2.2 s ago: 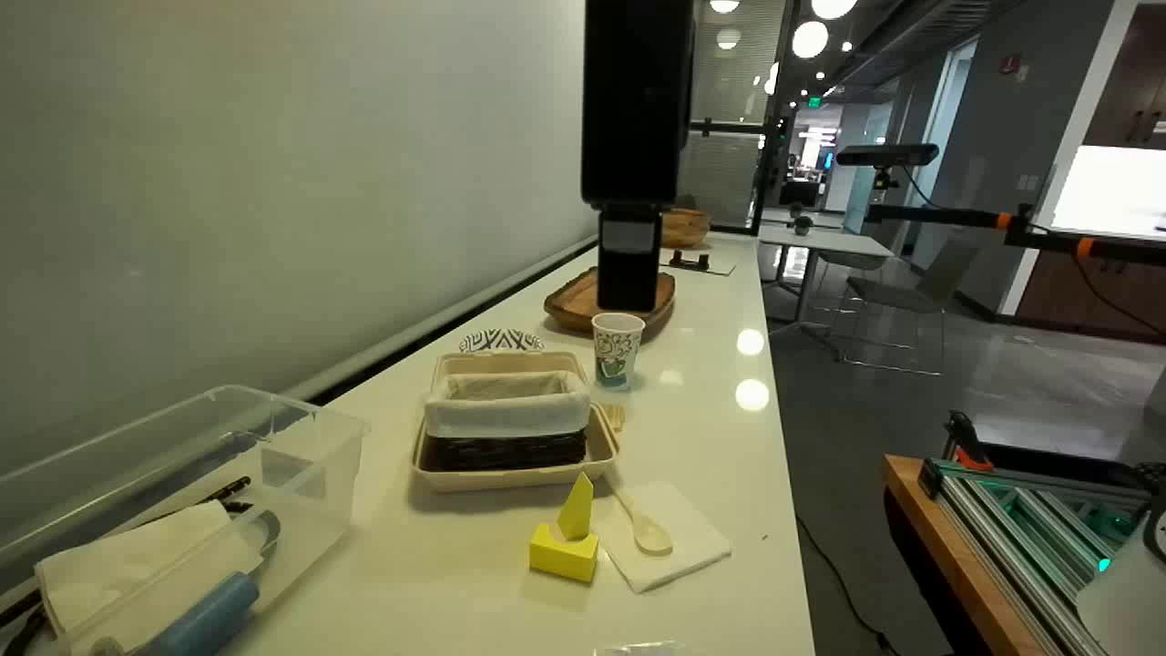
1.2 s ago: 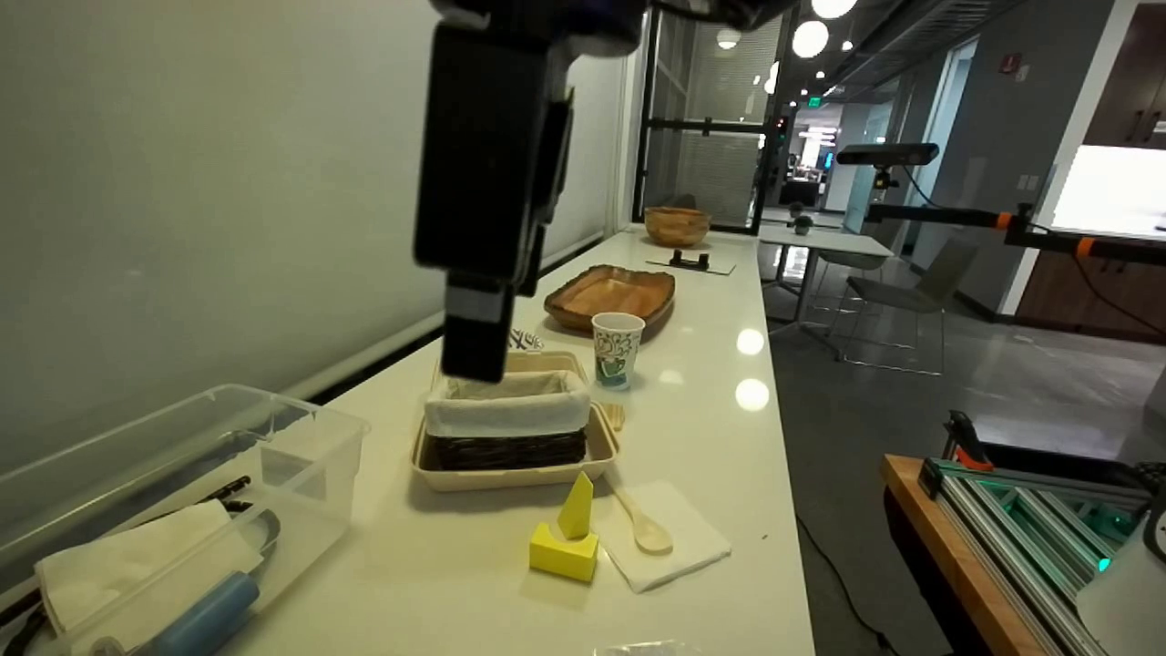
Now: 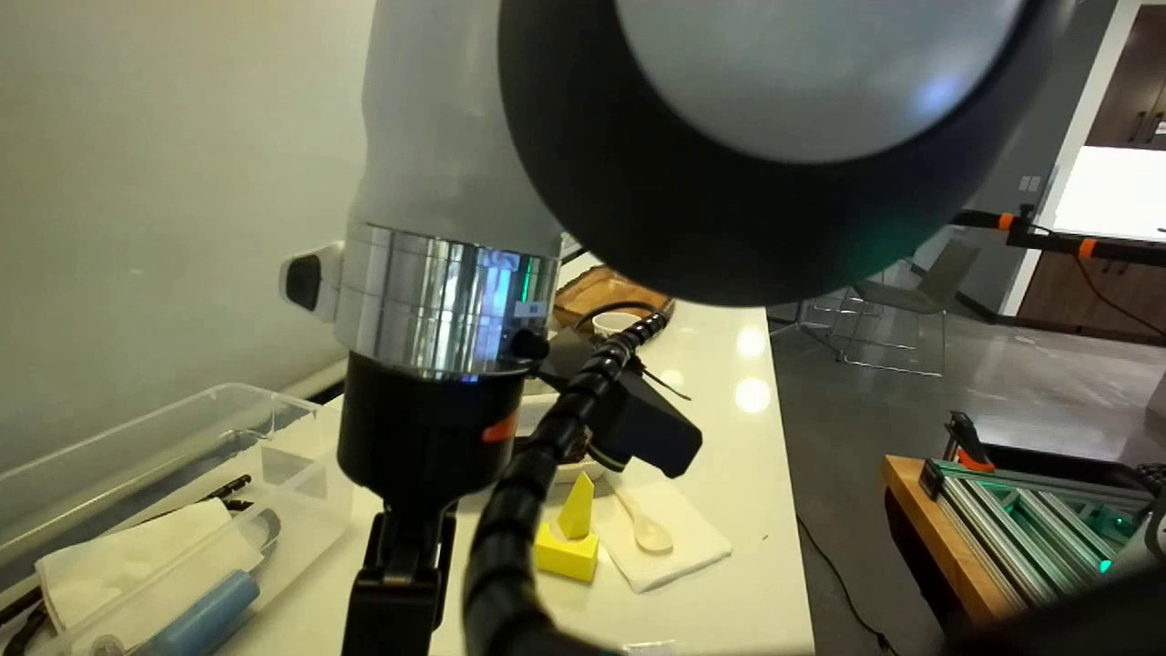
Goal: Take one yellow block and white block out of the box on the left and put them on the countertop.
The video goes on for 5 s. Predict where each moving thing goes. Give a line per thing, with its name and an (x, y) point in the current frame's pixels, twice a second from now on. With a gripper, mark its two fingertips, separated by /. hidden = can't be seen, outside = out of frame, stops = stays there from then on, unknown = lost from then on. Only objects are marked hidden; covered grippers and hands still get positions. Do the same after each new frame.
yellow rectangular block: hidden hidden hidden hidden hidden hidden hidden (392, 563) (481, 529) (481, 542) (462, 589)
gripper: (409, 606)/outside (402, 618)/outside outside outside outside outside outside (366, 592)/(341, 642) (489, 509)/(476, 541) (490, 523)/(477, 551) (464, 571)/(443, 612)

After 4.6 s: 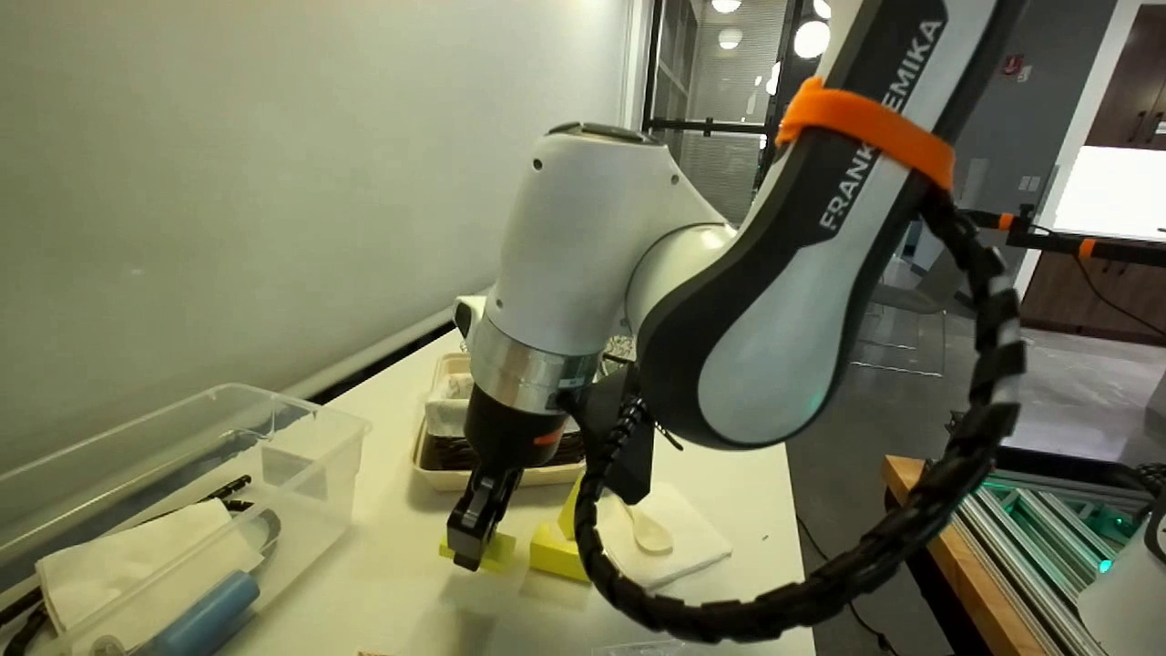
yellow rectangular block: (477, 547) (459, 600) (457, 603) (457, 603) (457, 603) (457, 603) (457, 603) (457, 603) hidden hidden hidden
gripper: (481, 532)/(468, 560) (463, 570)/(436, 622) (434, 543)/(367, 645) (405, 563)/outside (379, 651)/outside outside outside outside outside outside outside

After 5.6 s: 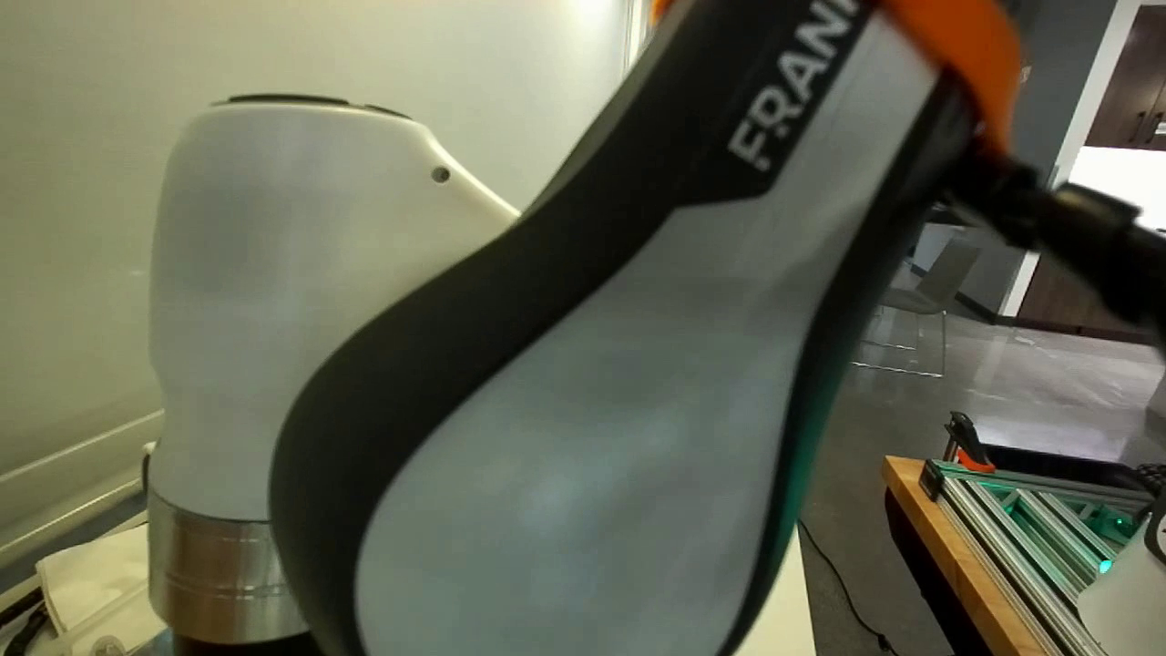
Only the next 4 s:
white wooden block: hidden hidden (309, 633) (375, 550) (390, 566) (392, 615) (392, 635) stops
gripper: outside outside (319, 590)/(281, 642) (390, 513)/(362, 546) (402, 524)/(378, 554) (398, 591)/(377, 626) (401, 611)/(382, 646) (397, 590)/outside (416, 521)/(341, 622)

